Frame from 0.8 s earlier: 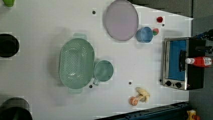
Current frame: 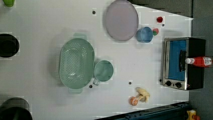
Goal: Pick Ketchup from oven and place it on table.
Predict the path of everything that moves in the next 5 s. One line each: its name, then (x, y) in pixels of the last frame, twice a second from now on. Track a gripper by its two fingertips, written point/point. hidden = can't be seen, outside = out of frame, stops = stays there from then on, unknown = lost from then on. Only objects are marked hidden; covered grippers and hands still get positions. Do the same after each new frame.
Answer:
red ketchup bottle: (201, 62) (201, 62) (201, 62) (201, 62) (201, 62) (204, 59) (208, 57) (211, 55) (202, 51) (193, 48) (158, 54)
robot gripper: outside outside outside (206, 58)/(207, 72) (202, 55)/(202, 68) outside outside outside outside (186, 40)/(198, 54) (151, 51)/(163, 60)

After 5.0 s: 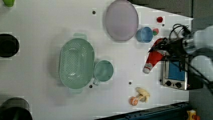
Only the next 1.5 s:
red ketchup bottle: (155, 55) (145, 60) (140, 66) (139, 67)
robot gripper: (148, 52)/(160, 60) (142, 57)/(151, 66) (137, 60)/(146, 69) (159, 46)/(167, 59)

